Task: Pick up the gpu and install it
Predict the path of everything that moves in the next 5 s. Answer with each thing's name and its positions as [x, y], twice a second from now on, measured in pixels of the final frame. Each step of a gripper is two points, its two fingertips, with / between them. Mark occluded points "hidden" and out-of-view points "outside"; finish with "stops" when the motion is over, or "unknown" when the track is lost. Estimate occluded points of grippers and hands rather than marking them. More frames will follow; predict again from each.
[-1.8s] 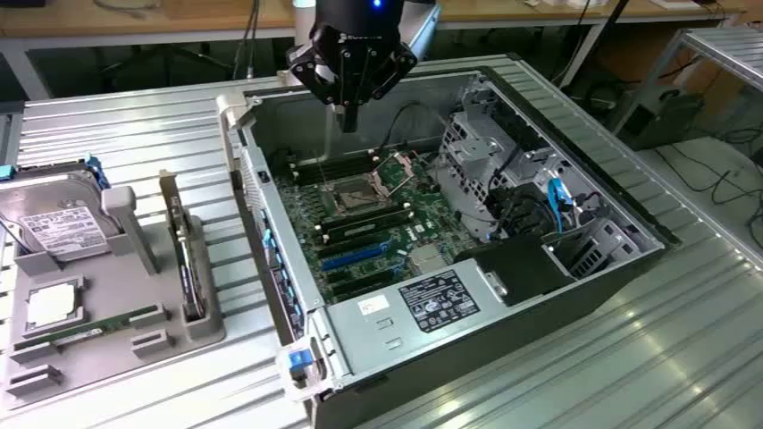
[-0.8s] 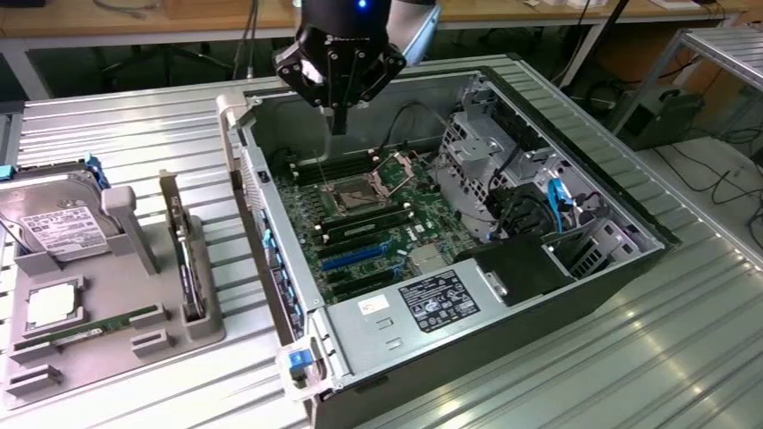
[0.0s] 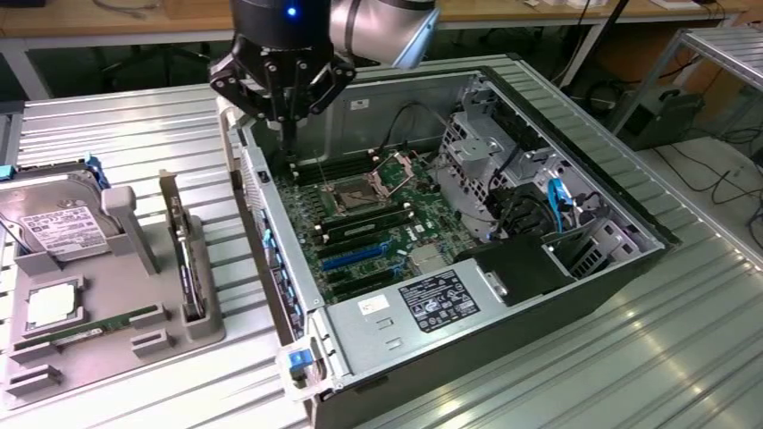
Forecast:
gripper: [293, 143]/[292, 143] [266, 152]/[266, 152] [244, 160]/[244, 160] [219, 170]/[218, 170] [191, 182]/[190, 182] [177, 189]/[176, 189] [177, 189]/[176, 189] [177, 189]/[176, 189] [182, 188]/[171, 190] [192, 191]/[155, 197] [187, 201]/[151, 207]

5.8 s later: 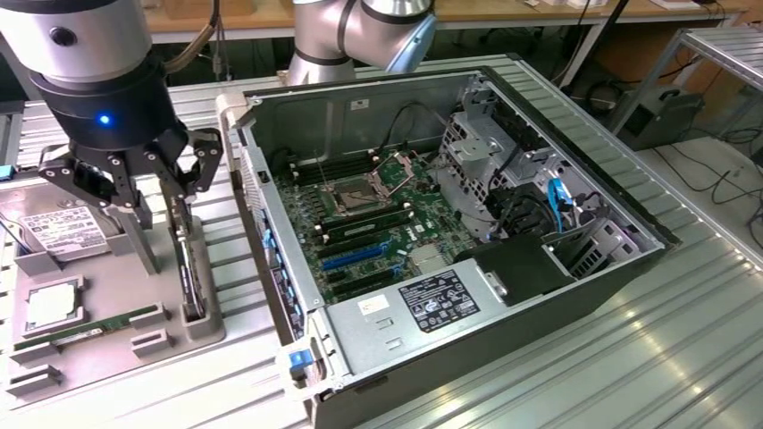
gripper: [186, 217]/[151, 224] [189, 225]/[154, 231] [191, 232]/[157, 238] [193, 238]/[160, 244] [195, 245]/[163, 252] [198, 252]/[166, 258] [199, 256]/[168, 263] stops

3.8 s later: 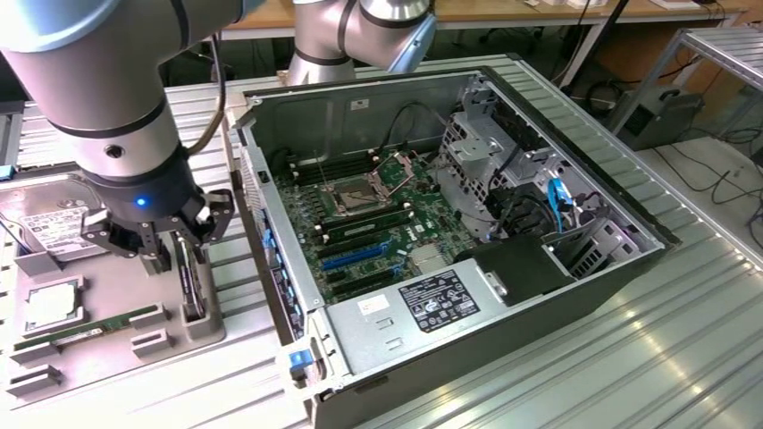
graphics card with black fan: [186, 259] [186, 259] [186, 259] [186, 259] [184, 259] [184, 260] [184, 260] [185, 260] [182, 256] [179, 251] [176, 246]
gripper: [200, 259]/[170, 266] [200, 258]/[170, 265] [198, 260]/[168, 266] [198, 260]/[168, 266] [196, 261]/[173, 265] [192, 261]/[177, 265] [192, 261]/[176, 265] [191, 261]/[176, 265] [190, 259]/[175, 263] [188, 253]/[172, 256] [184, 242]/[168, 246]

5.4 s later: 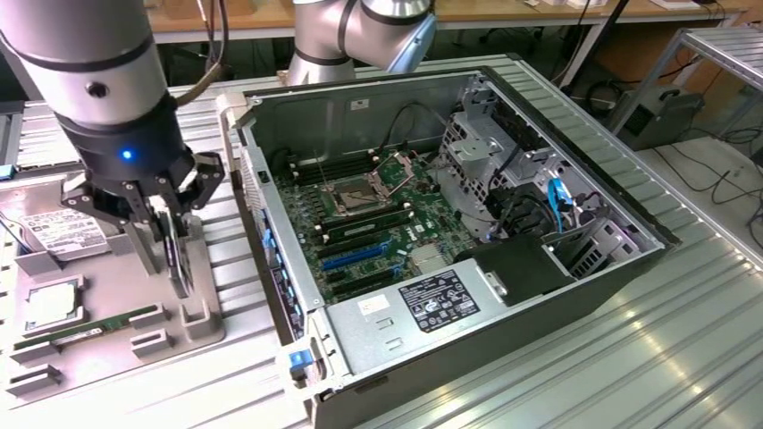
graphics card with black fan: [174, 242] [172, 229] [169, 216] [169, 198] [178, 175] [204, 157] [235, 144] [270, 138] [302, 136] [324, 134] [348, 133]
gripper: [180, 232]/[164, 236] [176, 218]/[159, 222] [173, 203]/[155, 206] [174, 184]/[155, 188] [183, 165]/[163, 168] [209, 141]/[189, 144] [241, 128]/[222, 131] [272, 123]/[254, 126] [303, 118]/[286, 121] [326, 116]/[310, 118] [347, 116]/[332, 119]

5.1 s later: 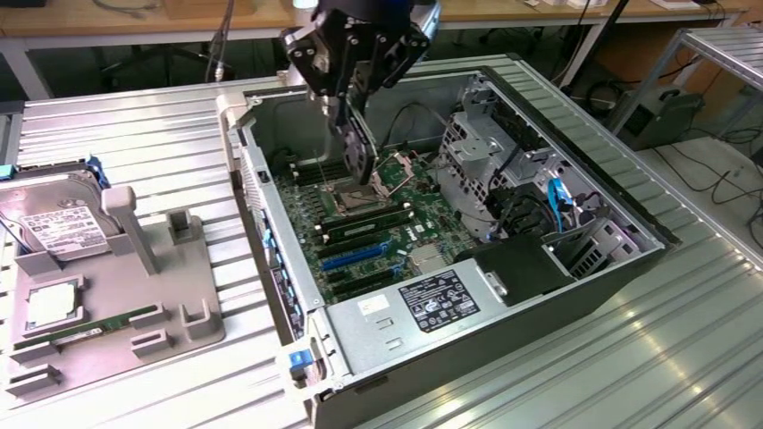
graphics card with black fan: [353, 132] [373, 133] [388, 136] [399, 138] [399, 138] [399, 138] [399, 138] [398, 138] [396, 138] stops
gripper: [351, 117]/[336, 120] [375, 122]/[361, 125] [394, 127]/[380, 129] [408, 132]/[395, 134] [408, 132]/[396, 134] [408, 132]/[396, 134] [408, 132]/[396, 134] [408, 132]/[395, 135] [406, 133]/[394, 136] stops

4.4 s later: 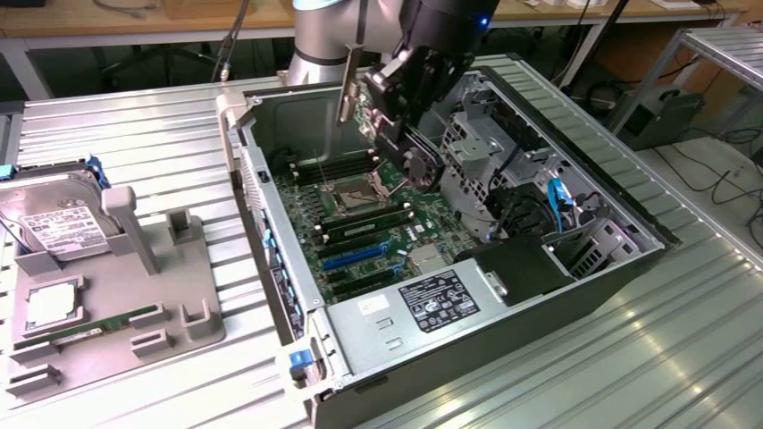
graphics card with black fan: [393, 138] [391, 139] [389, 139] [387, 139] [386, 140] [385, 141] [384, 142] [383, 146] [383, 150] [382, 155] [381, 161]
gripper: [404, 133]/[393, 138] [402, 133]/[393, 139] [401, 134]/[393, 141] [400, 134]/[393, 142] [399, 135]/[393, 143] [398, 136]/[394, 144] [398, 137]/[395, 146] [397, 138]/[397, 148] [397, 141]/[399, 151] [396, 145]/[400, 155] [394, 151]/[400, 161]

